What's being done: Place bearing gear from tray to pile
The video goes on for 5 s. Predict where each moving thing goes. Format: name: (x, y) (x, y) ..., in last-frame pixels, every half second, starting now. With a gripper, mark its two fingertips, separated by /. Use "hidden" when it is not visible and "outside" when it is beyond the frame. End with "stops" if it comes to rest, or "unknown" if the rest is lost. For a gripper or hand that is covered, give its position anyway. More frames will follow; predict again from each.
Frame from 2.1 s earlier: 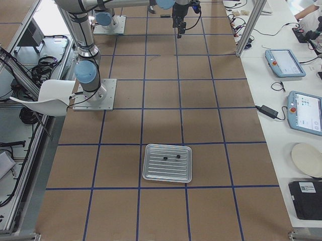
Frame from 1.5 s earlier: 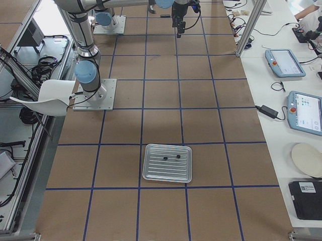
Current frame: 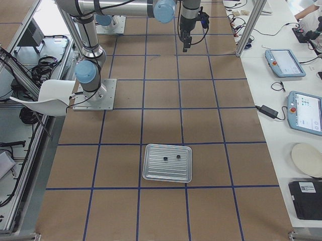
small black bearing gear: (165, 159) (165, 159) (165, 159) (165, 159) (165, 159) (165, 159) (166, 157) (168, 154) (175, 123) (182, 77) (176, 60)
robot's right gripper: (182, 40)/(184, 51) (185, 73)/(187, 86) (184, 118)/(187, 133) (173, 145)/(175, 160) (167, 152)/(170, 165) (165, 154)/(167, 164) (166, 156)/(167, 162) (166, 156)/(166, 158) (177, 122)/(178, 124) (183, 75)/(183, 77) (173, 49)/(173, 50)

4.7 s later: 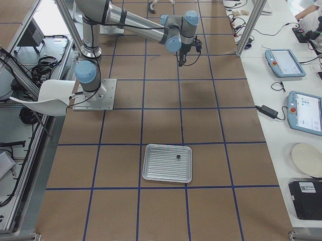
small black bearing gear: (180, 65) (175, 58) (169, 50) (168, 49) (168, 49) (168, 49) (168, 49) (168, 49) (168, 49) (169, 47) (173, 35)
small black bearing gear: (178, 157) (178, 157) (178, 157) (178, 157) (178, 157) (178, 157) (178, 157) (178, 157) (178, 157) (179, 154) (181, 139)
robot's left gripper: outside outside outside outside/(167, 1) (170, 9)/(170, 16) (172, 26)/(172, 33) (172, 38)/(172, 46) (171, 43)/(171, 50) (170, 45)/(170, 50) stops
robot's right gripper: (180, 64)/(180, 66) (171, 46)/(171, 47) (170, 44)/(170, 49) (179, 52)/(180, 62) (181, 86)/(183, 98) (173, 123)/(176, 138) (176, 140)/(180, 154) (180, 148)/(184, 161) (179, 151)/(182, 161) (179, 153)/(181, 160) (177, 155)/(178, 159)

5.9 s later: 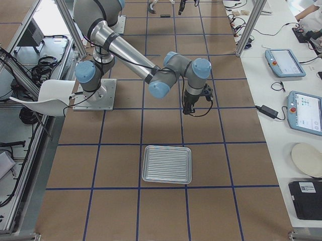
small black bearing gear: (185, 112) (181, 77) (172, 56) (168, 47) stops
robot's left gripper: (179, 13)/(179, 15) (176, 2)/(176, 3) (170, 0)/(170, 2) (168, 4)/(167, 6) (165, 7)/(165, 8) (165, 7)/(164, 9) (168, 6)/(166, 10) (174, 10)/(172, 16) (175, 18)/(173, 25) (173, 32)/(171, 38) (171, 39)/(168, 46)
robot's right gripper: (185, 111)/(186, 114) (182, 75)/(182, 78) (174, 49)/(173, 51) (166, 43)/(165, 46) (176, 40)/(173, 48) (186, 46)/(186, 55) (193, 39)/(193, 48) (190, 34)/(190, 43) (189, 36)/(189, 46) stops

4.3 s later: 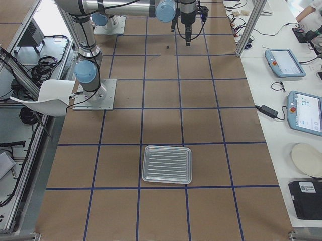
robot's left gripper: (174, 25)/(172, 32) (171, 37)/(169, 43) (170, 41)/(168, 48) (168, 46)/(166, 49) (169, 43)/(169, 44) (177, 21)/(177, 22) (174, 3)/(174, 3) (167, 2)/(167, 3) (165, 7)/(165, 8) (165, 8)/(164, 9) (165, 4)/(165, 6)

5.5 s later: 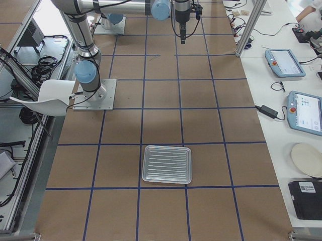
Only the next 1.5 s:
robot's left gripper: outside outside outside outside/(166, 1)

